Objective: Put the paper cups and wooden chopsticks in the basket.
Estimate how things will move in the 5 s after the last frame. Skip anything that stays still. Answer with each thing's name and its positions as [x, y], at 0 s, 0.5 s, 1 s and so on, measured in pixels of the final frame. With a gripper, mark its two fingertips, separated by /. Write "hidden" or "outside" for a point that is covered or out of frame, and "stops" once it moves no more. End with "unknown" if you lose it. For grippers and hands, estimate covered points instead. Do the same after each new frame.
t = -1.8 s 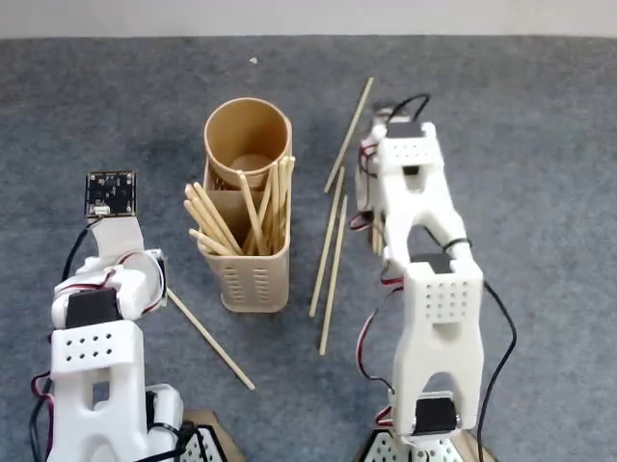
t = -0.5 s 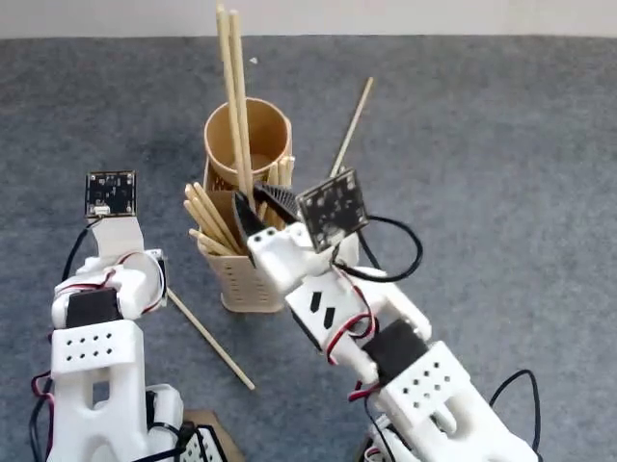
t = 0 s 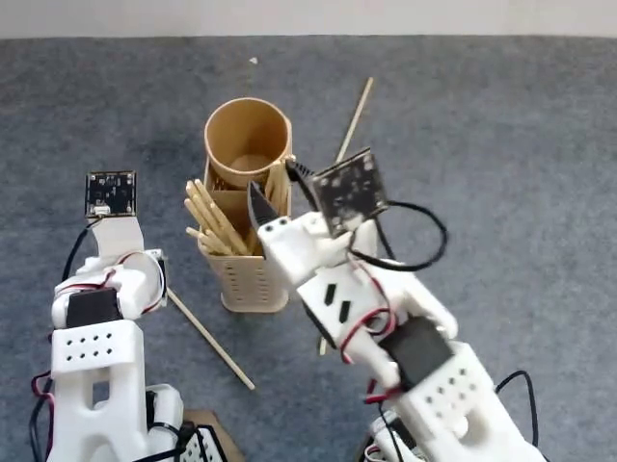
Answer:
wooden chopstick: [327, 242] [327, 242] [327, 242] [327, 242] [333, 242] [311, 214] [268, 166] [225, 117] [199, 136] [179, 170] [158, 205]
wooden chopstick: [334, 274] [334, 274] [334, 274] [334, 274] [336, 276] [315, 245] [276, 191] [236, 138] [239, 155] [251, 189] [264, 223]
right gripper: [252, 181]/[287, 161] [351, 189]/[393, 181] [318, 243]/[355, 237] [317, 262]/[351, 257] [325, 268]/[347, 266] [308, 241]/[322, 239] [268, 197]/[284, 193] [229, 153]/[246, 147] [259, 146]/[281, 141] [306, 148]/[335, 144] [353, 150]/[389, 148]

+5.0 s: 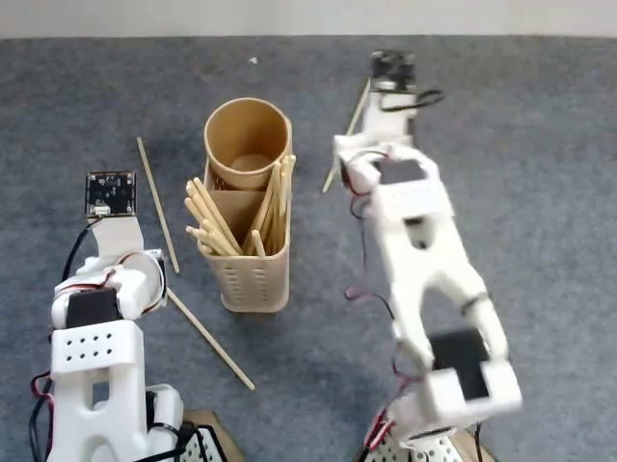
wooden chopstick: [158, 205] [158, 205] [158, 205] [158, 205] [158, 205] [158, 205] [158, 205] [158, 205] [153, 205] [133, 184] [147, 111]
left gripper: [135, 265]/[150, 263] [135, 265]/[150, 263] [135, 265]/[150, 263] [135, 265]/[150, 263] [135, 265]/[150, 263] [104, 241]/[123, 236] [100, 212]/[129, 205] [140, 231]/[174, 227] [147, 231]/[171, 229] [130, 205]/[140, 204] [142, 141]/[153, 140]
right gripper: [353, 150]/[389, 148] [348, 148]/[385, 145] [343, 146]/[380, 142] [356, 162]/[388, 158] [368, 177]/[395, 174] [423, 207]/[446, 208] [436, 229]/[461, 230] [427, 291]/[447, 289] [425, 290]/[444, 287] [425, 287]/[444, 284] [425, 284]/[444, 281]

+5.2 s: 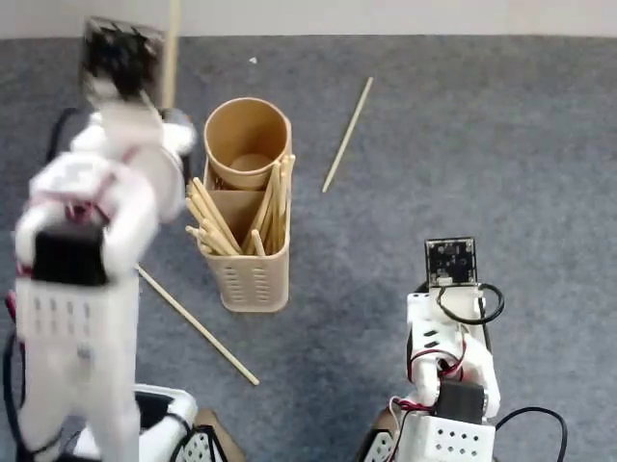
wooden chopstick: [169, 82] [253, 94] [249, 104] [281, 142] [281, 142] [281, 142] [281, 142] [273, 138] [258, 135] stops
left gripper: [161, 114]/[174, 114] [237, 133]/[251, 133] [232, 151]/[245, 151] [231, 167]/[258, 172] [190, 161]/[217, 162] [149, 160]/[176, 157] [113, 176]/[139, 171] [113, 177]/[139, 173] [120, 181]/[145, 176] [117, 181]/[141, 176] [114, 182]/[138, 176]
right gripper: [425, 284]/[444, 281] [425, 284]/[444, 281] [420, 283]/[440, 280] [419, 282]/[439, 279] [420, 280]/[439, 278] [413, 263]/[433, 260] [372, 168]/[401, 164] [300, 85]/[324, 75] [264, 62]/[281, 56] [262, 74]/[279, 70] [259, 86]/[277, 83]

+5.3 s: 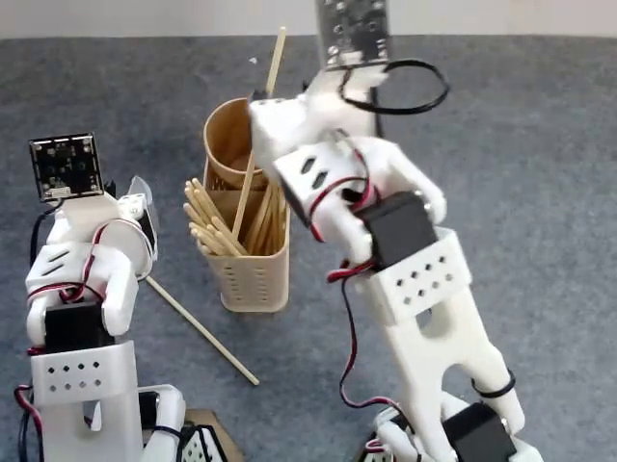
wooden chopstick: [258, 133] [253, 132] [247, 131] [241, 128] [241, 163] [246, 223] stops
wooden chopstick: [196, 323] [196, 323] [196, 323] [196, 323] [196, 323] [196, 323] [196, 323] [196, 323] [178, 251] [147, 131] [159, 95]
left gripper: [112, 182]/[136, 176] [114, 185]/[138, 180] [116, 189]/[140, 184] [118, 192]/[142, 187] [116, 192]/[140, 187] [105, 213]/[129, 206] [106, 258]/[131, 246] [136, 277]/[155, 267] [132, 205]/[146, 198] [105, 80]/[119, 74] [116, 22]/[131, 17]
right gripper: [257, 93]/[276, 91] [249, 108]/[267, 104] [242, 122]/[258, 118] [233, 129]/[249, 123] [229, 130]/[255, 117] [257, 156]/[300, 132] [349, 196]/[396, 182] [397, 251]/[435, 246] [389, 268]/[422, 264] [383, 276]/[415, 271] [380, 279]/[412, 274]

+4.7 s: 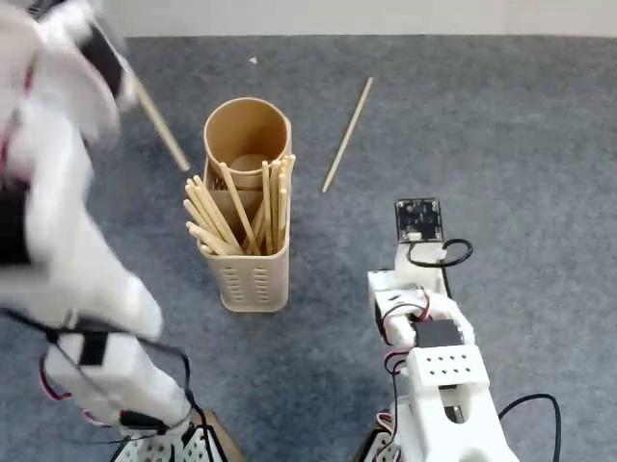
beige utensil basket: [248, 205] [248, 205] [248, 205] [248, 205] [248, 205] [248, 205] [248, 205] [248, 205] [248, 205] [250, 204] [216, 156]
wooden chopstick: [225, 237] [225, 237] [225, 237] [225, 237] [225, 237] [225, 237] [225, 237] [225, 237] [225, 237] [224, 241] [192, 183]
wooden chopstick: [231, 235] [231, 235] [231, 235] [231, 235] [231, 235] [231, 235] [231, 235] [231, 235] [231, 235] [229, 240] [196, 182]
wooden chopstick: [246, 223] [246, 223] [248, 226] [249, 227] [249, 227] [249, 227] [249, 227] [249, 227] [250, 226] [254, 227] [222, 170]
wooden chopstick: [268, 223] [268, 223] [268, 223] [268, 223] [268, 223] [268, 223] [268, 223] [268, 223] [268, 223] [269, 223] [235, 165]
wooden chopstick: [134, 83] [176, 104] [228, 176] [262, 224] [262, 224] [262, 224] [262, 224] [262, 224] [261, 224] [259, 226] [228, 167]
left gripper: [94, 31]/[108, 25] [130, 15]/[147, 12] [168, 22]/[189, 20] [122, 28]/[149, 21] [93, 87]/[121, 78] [65, 146]/[92, 134] [65, 157]/[94, 146] [99, 146]/[131, 140] [185, 200]/[218, 202] [207, 218]/[222, 220] [176, 159]/[190, 159]
right gripper: [380, 279]/[412, 274] [380, 279]/[412, 274] [380, 279]/[412, 274] [383, 278]/[415, 273] [363, 240]/[394, 237] [344, 202]/[373, 200] [350, 201]/[380, 199] [371, 254]/[400, 248] [389, 297]/[409, 293] stops

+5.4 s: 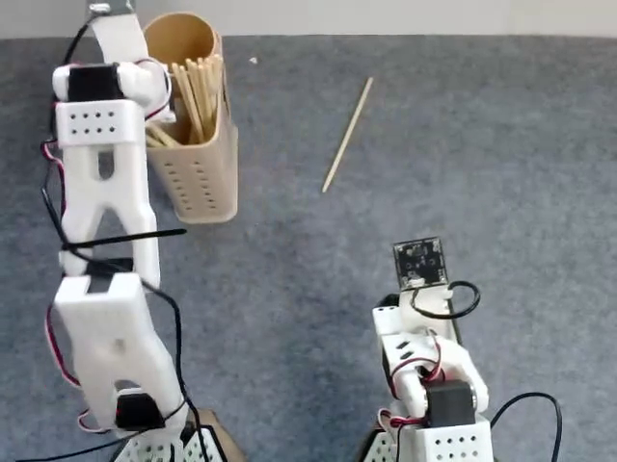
beige utensil basket: [190, 118] [179, 111] stops
wooden chopstick: [166, 138] [155, 129] stops
wooden chopstick: [170, 136] [159, 126] stops
wooden chopstick: [197, 124] [180, 119] stops
wooden chopstick: [207, 118] [193, 111] stops
wooden chopstick: [202, 120] [187, 113] stops
wooden chopstick: [348, 135] [348, 135] [348, 135] [348, 135] [348, 135] [348, 135] [348, 135] [348, 135] [348, 135] [357, 142] [367, 150]
left gripper: [150, 112]/[165, 110] [115, 96]/[140, 89] [117, 47]/[153, 39] [147, 33]/[187, 28] [206, 82]/[239, 85] [265, 131]/[291, 142] [301, 163]/[323, 179] [316, 178]/[337, 196] [322, 177]/[334, 186] [325, 172]/[335, 179] [330, 167]/[337, 175]

